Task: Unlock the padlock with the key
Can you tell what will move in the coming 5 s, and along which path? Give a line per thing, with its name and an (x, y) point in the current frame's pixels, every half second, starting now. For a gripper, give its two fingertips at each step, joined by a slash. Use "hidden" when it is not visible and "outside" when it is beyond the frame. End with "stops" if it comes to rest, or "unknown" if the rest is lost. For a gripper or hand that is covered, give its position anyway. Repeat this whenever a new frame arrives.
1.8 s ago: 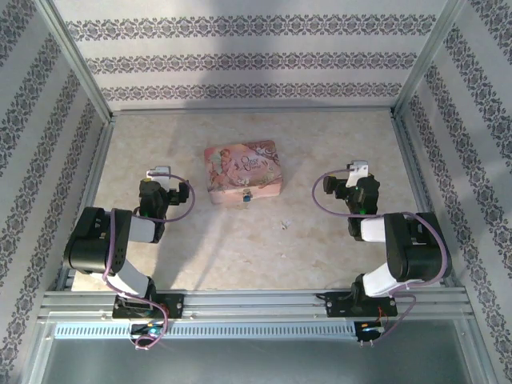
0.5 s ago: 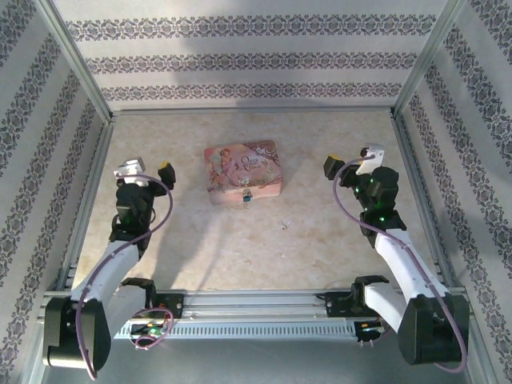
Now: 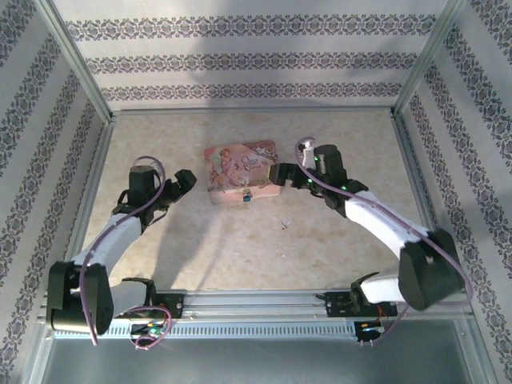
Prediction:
small silver key: (285, 225) (285, 225) (285, 225) (285, 225) hidden hidden hidden hidden hidden hidden (280, 195)
robot's left gripper: (176, 193)/(193, 178) (193, 199)/(207, 182) (185, 189)/(201, 173) (188, 187)/(205, 172) (186, 184)/(204, 170) (185, 184)/(203, 169) (185, 184)/(203, 169) (185, 184)/(203, 169) (184, 185)/(203, 170) (189, 182)/(204, 167) (211, 187)/(213, 164)
robot's right gripper: (271, 171)/(293, 173) (253, 162)/(274, 166) (245, 156)/(266, 158) (268, 192)/(293, 188) (282, 227)/(296, 220) (280, 226)/(289, 220) (281, 229)/(287, 225) (283, 229)/(287, 227) (286, 229)/(286, 228) (290, 218)/(290, 218) (284, 191)/(284, 191)

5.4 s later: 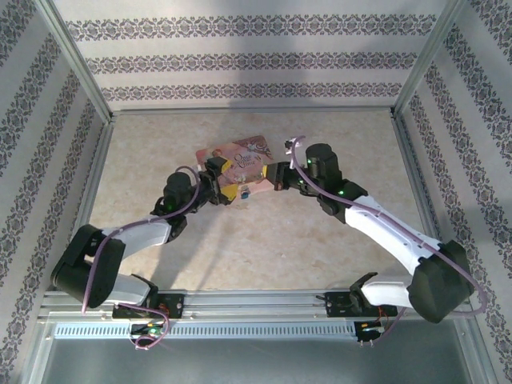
small silver key: (262, 174) (251, 173) (244, 173) (243, 176) (242, 177) hidden hidden (246, 144) (252, 147) stops
robot's left gripper: (236, 184)/(231, 162) (252, 183)/(247, 171) (245, 182)/(239, 170) (247, 177)/(241, 166) (245, 174)/(242, 169) (243, 172)/(243, 171) (242, 167)/(242, 167) (241, 134)/(241, 134) (251, 139)/(251, 139) stops
robot's right gripper: (264, 169)/(264, 169) (246, 166)/(246, 166) (248, 169)/(248, 169) (245, 172)/(245, 172) (243, 173)/(244, 173) (244, 174)/(244, 174) (252, 173)/(260, 174) (272, 172)/(281, 170) (263, 171)/(266, 165) (250, 164)/(252, 158) (246, 158)/(247, 155)

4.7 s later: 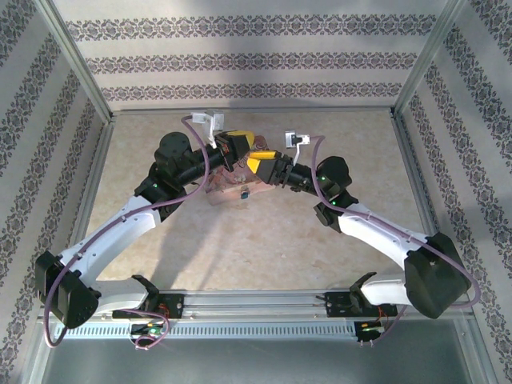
small silver key: (253, 146) (253, 147) hidden hidden hidden hidden hidden (295, 179) (313, 198) (315, 206) (312, 209)
robot's left gripper: (252, 135)/(252, 135) (253, 136)/(253, 136) (252, 137)/(252, 137) (251, 138)/(251, 138) (251, 139)/(251, 139) (248, 139)/(251, 139) (228, 133)/(237, 137) (219, 146)/(239, 150) (235, 149)/(254, 152) (245, 154)/(265, 156) (243, 150)/(264, 152)
robot's right gripper: (248, 161)/(250, 157) (245, 157)/(246, 154) (246, 155)/(247, 154) (246, 156)/(246, 155) (244, 158)/(245, 158) (245, 158)/(245, 158) (260, 166)/(260, 166) (299, 184)/(299, 184) (315, 203)/(315, 203) (316, 211)/(316, 211) (313, 214)/(313, 214)

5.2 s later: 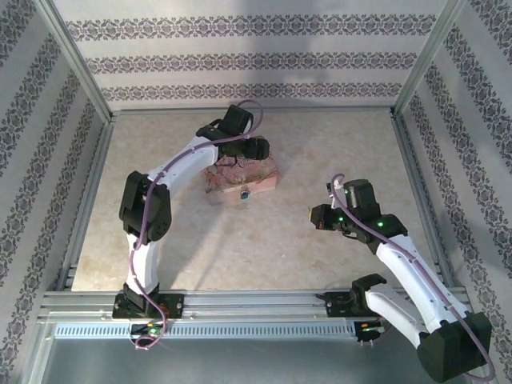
pink illustrated box: (237, 170) (237, 170) (239, 170) (242, 172) (245, 178) (247, 184) (249, 186) (250, 180) (250, 175) stops
small blue padlock: (245, 194) (245, 194) (245, 194) (245, 195) (242, 203) (239, 211) (238, 213) (238, 207) (239, 200) stops
small silver key: (310, 210) (308, 210) (310, 211) (308, 211) (294, 205) (279, 199) (270, 193) (269, 185) (268, 177) stops
robot's left gripper: (243, 151)/(263, 152) (245, 158)/(265, 159) (248, 156)/(268, 157) (255, 157)/(272, 160) (263, 181)/(279, 186) (224, 191)/(243, 194) (219, 211)/(235, 208) (223, 204)/(237, 199) (225, 192)/(239, 188) (222, 212)/(234, 208) (227, 205)/(236, 202)
robot's right gripper: (310, 215)/(311, 215) (309, 215)/(309, 215) (310, 215)/(310, 215) (316, 215)/(316, 215) (317, 215)/(317, 215) (292, 211)/(292, 211) (265, 194)/(265, 194) (267, 188)/(267, 188) (268, 179)/(269, 179) stops

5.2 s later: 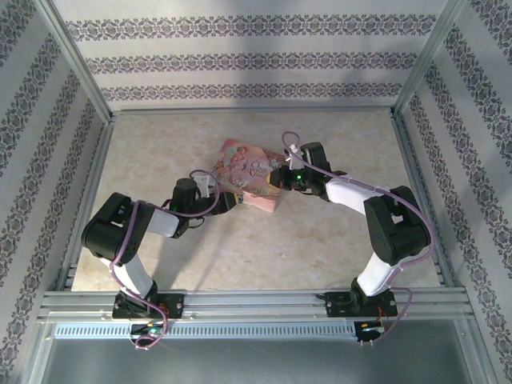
small silver key: (267, 175) (267, 175) (267, 175) (267, 175) (267, 175) (269, 171) (268, 195) (262, 212) (258, 211) (256, 209) (255, 206)
robot's left gripper: (228, 201)/(237, 199) (233, 202)/(242, 201) (238, 202)/(245, 202) (238, 201)/(244, 201) (240, 201)/(245, 201) (242, 201)/(245, 200) (241, 202)/(244, 201) (243, 200)/(246, 198) stops
robot's right gripper: (268, 180)/(269, 180) (268, 180)/(269, 180) (268, 180)/(269, 180) (268, 180)/(268, 180) (268, 180)/(268, 180) (268, 179)/(268, 179) (272, 194)/(272, 194) (264, 216)/(265, 215) (259, 215)/(259, 215) (256, 211)/(257, 211) (256, 209)/(256, 209)

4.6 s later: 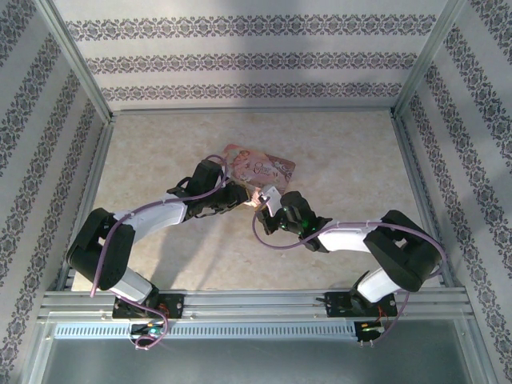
pink illustrated box: (254, 177) (253, 175) (252, 174) (251, 174) (250, 172) (250, 170) (250, 169) (249, 168) stops
small silver key: (256, 209) (255, 205) (252, 202) (250, 202) (249, 200) (249, 198) (249, 197) (250, 199) (248, 202) (244, 205) (240, 206)
robot's left gripper: (245, 200)/(248, 198) (245, 199)/(248, 198) (244, 199)/(247, 198) (244, 199)/(247, 197) (243, 198)/(246, 196) (243, 196)/(246, 194) (244, 195)/(247, 193) (243, 199)/(247, 196) (239, 205)/(247, 200) (213, 207)/(219, 199) (218, 206)/(223, 198)
robot's right gripper: (256, 210)/(256, 210) (256, 209)/(256, 208) (254, 207)/(255, 207) (253, 206)/(254, 206) (252, 203)/(252, 203) (250, 201)/(250, 201) (249, 198)/(249, 198) (248, 202)/(249, 202) (247, 205)/(248, 205) (243, 208)/(244, 208) (240, 207)/(240, 207)

